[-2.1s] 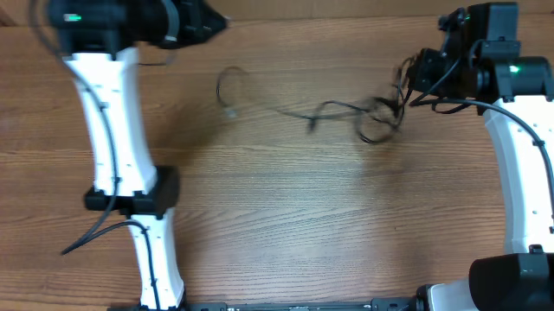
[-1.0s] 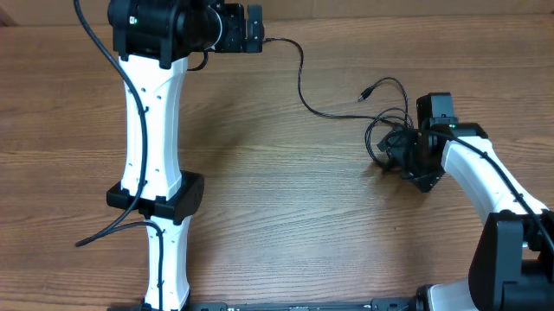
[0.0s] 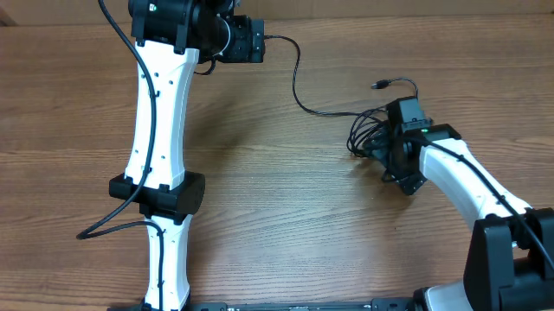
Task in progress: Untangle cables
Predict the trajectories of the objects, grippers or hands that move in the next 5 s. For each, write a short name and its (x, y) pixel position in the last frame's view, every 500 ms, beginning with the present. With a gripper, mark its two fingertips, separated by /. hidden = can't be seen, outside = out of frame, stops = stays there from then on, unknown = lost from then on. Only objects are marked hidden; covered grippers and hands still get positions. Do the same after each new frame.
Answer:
tangled black cables: (370, 126) (371, 125) (372, 124) (372, 124) (372, 124) (372, 124) (372, 126) (365, 121) (343, 145) (317, 175) (317, 176)
robot's left gripper: (223, 53)/(264, 50) (223, 53)/(264, 51) (224, 53)/(264, 51) (224, 53)/(264, 51) (224, 56)/(264, 53) (226, 62)/(263, 60) (226, 62)/(263, 61) (226, 63)/(263, 63) (225, 58)/(265, 59) (227, 61)/(267, 63) (227, 61)/(267, 64)
robot's right gripper: (375, 151)/(401, 182) (384, 138)/(400, 175) (409, 118)/(426, 159) (408, 128)/(420, 166) (395, 104)/(405, 137) (385, 95)/(391, 129) (379, 103)/(388, 137) (371, 116)/(371, 116) (344, 80)/(344, 80) (364, 100)/(398, 100) (387, 124)/(422, 145)

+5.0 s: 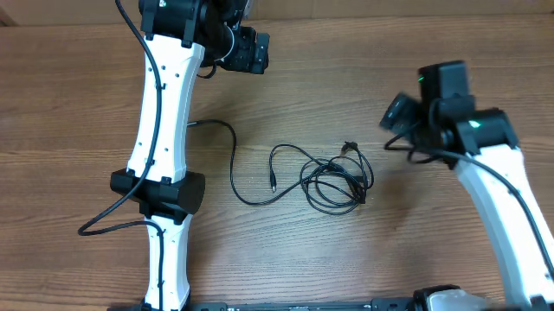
tangled black cables: (317, 176) (317, 176) (312, 169) (304, 158) (300, 155) (296, 150) (302, 142) (368, 138) (372, 168) stops
robot's left gripper: (227, 61)/(267, 64) (227, 62)/(267, 65) (227, 62)/(267, 65) (227, 62)/(267, 65) (227, 62)/(267, 65) (227, 62)/(267, 65) (225, 62)/(270, 65) (268, 63)/(303, 79) (318, 60)/(338, 83) (266, 47)/(298, 55) (258, 52)/(292, 58)
robot's right gripper: (387, 124)/(422, 145) (384, 206)/(409, 234) (352, 219)/(374, 249) (340, 157)/(367, 177) (329, 160)/(355, 179) (334, 163)/(338, 166) (340, 155)/(340, 155) (382, 81)/(382, 81) (420, 75)/(421, 75) (384, 109)/(415, 122) (362, 141)/(375, 157)

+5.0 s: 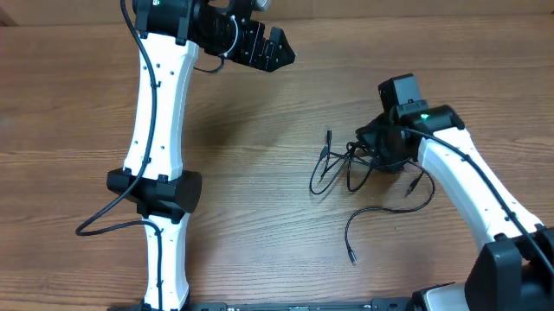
tangled black cables: (372, 168) (364, 172) (369, 121) (388, 136) (385, 135) (378, 142) (370, 155) (366, 160) (366, 160) (366, 158) (373, 142)
robot's left gripper: (258, 52)/(292, 58) (257, 60)/(289, 67) (307, 59)/(336, 80) (339, 68)/(361, 87) (374, 69)/(391, 81) (372, 99)/(389, 110) (305, 117)/(322, 123) (290, 63)/(310, 67) (264, 54)/(288, 57) (260, 56)/(285, 59) (269, 55)/(301, 65)
robot's right gripper: (362, 141)/(375, 157) (367, 146)/(367, 146) (395, 84)/(395, 84) (408, 76)/(408, 76) (408, 77)/(408, 77) (435, 86)/(435, 86) (454, 97)/(457, 98) (383, 100)/(419, 111) (358, 101)/(395, 112) (380, 143)/(386, 143) (395, 86)/(395, 86)

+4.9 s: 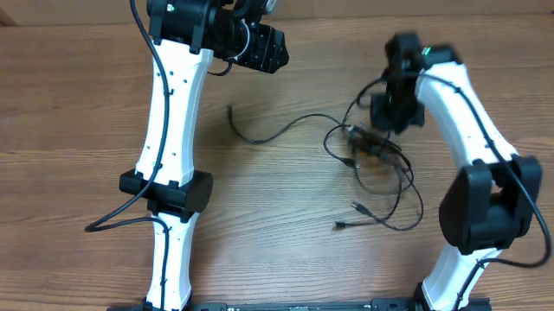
tangled black cables: (365, 156) (392, 111) (395, 133) (386, 132) (376, 155) (379, 155) stops
robot's left gripper: (263, 54)/(290, 60) (305, 64)/(334, 78) (373, 67)/(373, 67) (417, 102)/(417, 102) (317, 115)/(317, 115) (334, 88)/(334, 88) (382, 101)/(396, 103) (385, 95)/(404, 94) (409, 114)/(421, 101) (393, 143)/(408, 128) (379, 126)/(396, 111)
robot's right gripper: (385, 119)/(385, 119) (426, 59)/(426, 59) (426, 59)/(426, 59) (425, 60)/(425, 60) (473, 87)/(473, 87) (410, 76)/(459, 83) (412, 74)/(470, 82) (414, 73)/(473, 82) (415, 73)/(474, 82) (409, 84)/(465, 92) (406, 91)/(459, 98)

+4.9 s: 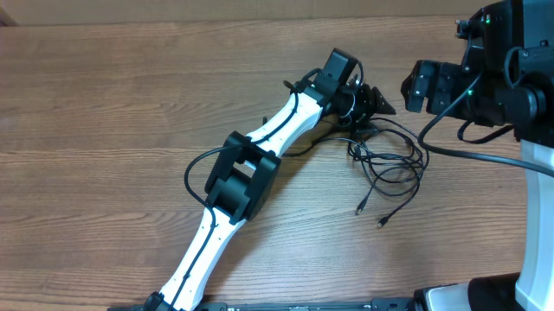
tangled black cables: (381, 155) (382, 153) (384, 150) (385, 148) (385, 148) (385, 148) (385, 148) (383, 146) (378, 140) (372, 134) (368, 131)
robot's left gripper: (380, 127)/(396, 112) (377, 114)/(390, 103) (393, 83)/(393, 83) (369, 90)/(380, 85) (298, 61)/(334, 54) (233, 57)/(277, 57) (251, 76)/(296, 81) (251, 79)/(296, 84) (252, 78)/(296, 85) (253, 75)/(297, 83) (253, 82)/(297, 90)
robot's right gripper: (406, 91)/(459, 99) (406, 91)/(459, 99) (408, 92)/(461, 100) (400, 96)/(454, 105) (399, 87)/(452, 101) (402, 108)/(417, 135) (401, 109)/(401, 139) (397, 132)/(398, 138) (390, 120)/(390, 120) (384, 67)/(384, 67) (382, 89)/(405, 107)

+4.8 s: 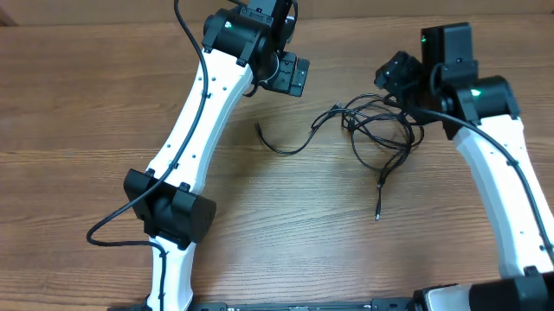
tangled black cables: (368, 131) (368, 131) (368, 131) (368, 131) (368, 131) (368, 131) (367, 132) (361, 132) (400, 109) (421, 119) (410, 137)
robot's left gripper: (254, 76)/(298, 85) (252, 85)/(295, 94) (252, 88)/(295, 98) (251, 89)/(294, 99) (251, 90)/(294, 100) (251, 90)/(294, 100) (251, 90)/(294, 100) (251, 90)/(294, 100) (286, 70)/(325, 82) (379, 67)/(382, 79) (443, 89)/(443, 89)
robot's right gripper: (381, 76)/(407, 98) (407, 116)/(416, 125) (406, 109)/(413, 122) (405, 104)/(411, 117) (406, 106)/(413, 120) (406, 102)/(414, 116) (400, 106)/(408, 120) (382, 113)/(382, 113) (431, 53)/(431, 53) (455, 62)/(455, 62) (458, 70)/(458, 70)

